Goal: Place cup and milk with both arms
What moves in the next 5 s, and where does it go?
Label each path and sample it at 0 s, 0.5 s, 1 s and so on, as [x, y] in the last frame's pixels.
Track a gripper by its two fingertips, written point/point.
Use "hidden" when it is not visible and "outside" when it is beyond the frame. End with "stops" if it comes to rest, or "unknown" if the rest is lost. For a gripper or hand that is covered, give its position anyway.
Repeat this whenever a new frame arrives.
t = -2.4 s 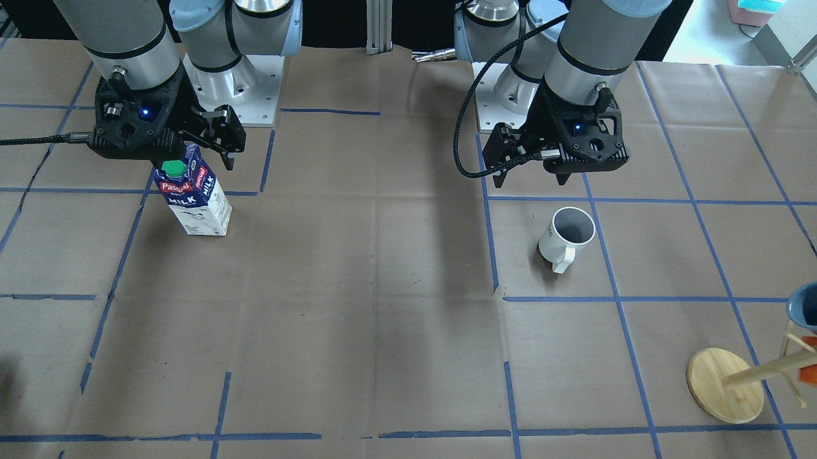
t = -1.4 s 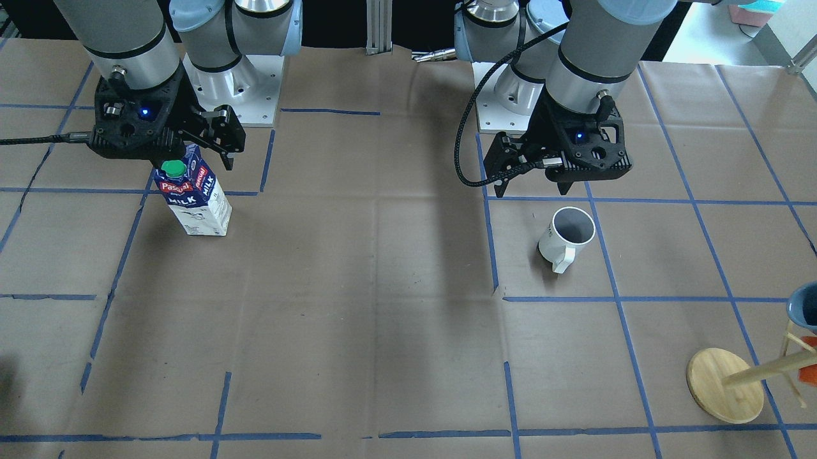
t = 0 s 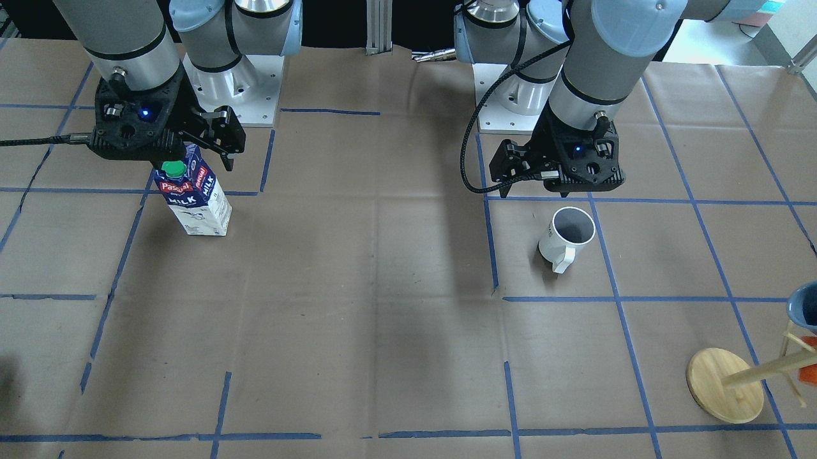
white mug: [567, 238] [567, 238] [567, 238] [567, 238] [566, 239] [566, 240] [566, 241] [567, 244] [546, 264] [495, 294] [439, 325]
robot's left gripper: [561, 193]/[506, 193] [597, 204]/[548, 201] [619, 216]/[573, 215] [626, 225]/[581, 224] [620, 232]/[578, 230] [612, 235]/[574, 234] [597, 236]/[581, 236] [589, 238]/[587, 238] [573, 260]/[571, 260] [516, 287]/[514, 287] [447, 329]/[445, 329]

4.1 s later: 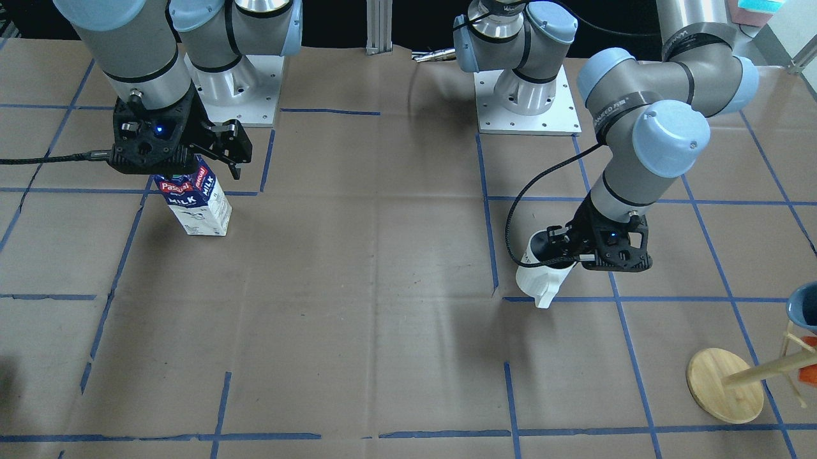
white mug: [544, 266] [488, 297] [433, 328] [387, 353] [384, 355] [381, 357] [380, 356] [384, 356] [391, 356] stops
robot's left gripper: [567, 262]/[565, 262] [508, 292]/[506, 292] [440, 333]/[438, 333] [414, 355]/[412, 355] [402, 355]/[400, 355] [406, 354]/[403, 354] [406, 353]/[403, 353] [413, 352]/[409, 352] [425, 353]/[402, 350] [448, 336]/[394, 331] [482, 274]/[422, 266]
robot's right gripper: [235, 175]/[174, 174] [235, 177]/[174, 176] [235, 177]/[174, 176] [235, 177]/[173, 176] [235, 177]/[173, 176] [235, 177]/[173, 176] [235, 177]/[173, 176] [231, 178]/[170, 178] [213, 172]/[149, 174] [184, 153]/[121, 155] [182, 148]/[120, 148]

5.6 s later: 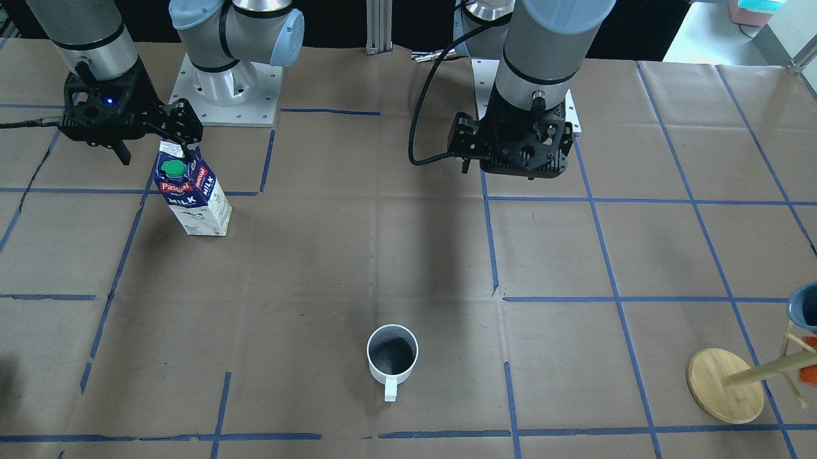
blue and white milk carton: [194, 194] [194, 194] [194, 194] [194, 194] [194, 194] [192, 194] [182, 195] [173, 196] [165, 215] [182, 264] [246, 324]
robot's left gripper: [527, 176]/[467, 170] [535, 151]/[476, 146] [541, 148]/[480, 142] [540, 157]/[480, 151] stops
robot's right gripper: [190, 159]/[130, 161] [196, 167]/[138, 169] [200, 175]/[145, 178] [198, 178]/[145, 178] [208, 176]/[159, 174] [209, 178]/[162, 175] [198, 181]/[169, 178] [180, 178]/[157, 176] [152, 182]/[123, 180] [175, 248]/[143, 248] [273, 331]/[242, 330]

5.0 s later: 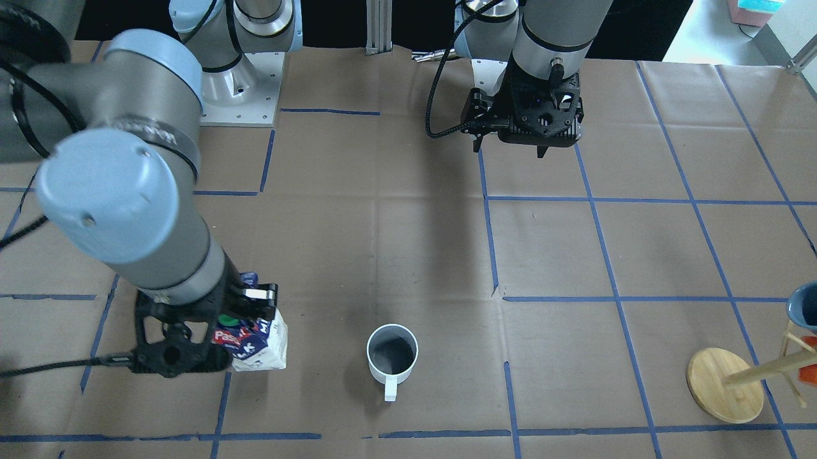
blue and white milk carton: [251, 329] [288, 334] [324, 339] [343, 342] stops
robot's right gripper: [280, 334]/[249, 334] [332, 350]/[302, 349] [352, 349]/[324, 346] [362, 351]/[312, 346] [355, 332]/[292, 326] [296, 274]/[228, 276] [237, 185]/[172, 183] [237, 168]/[176, 164] stops

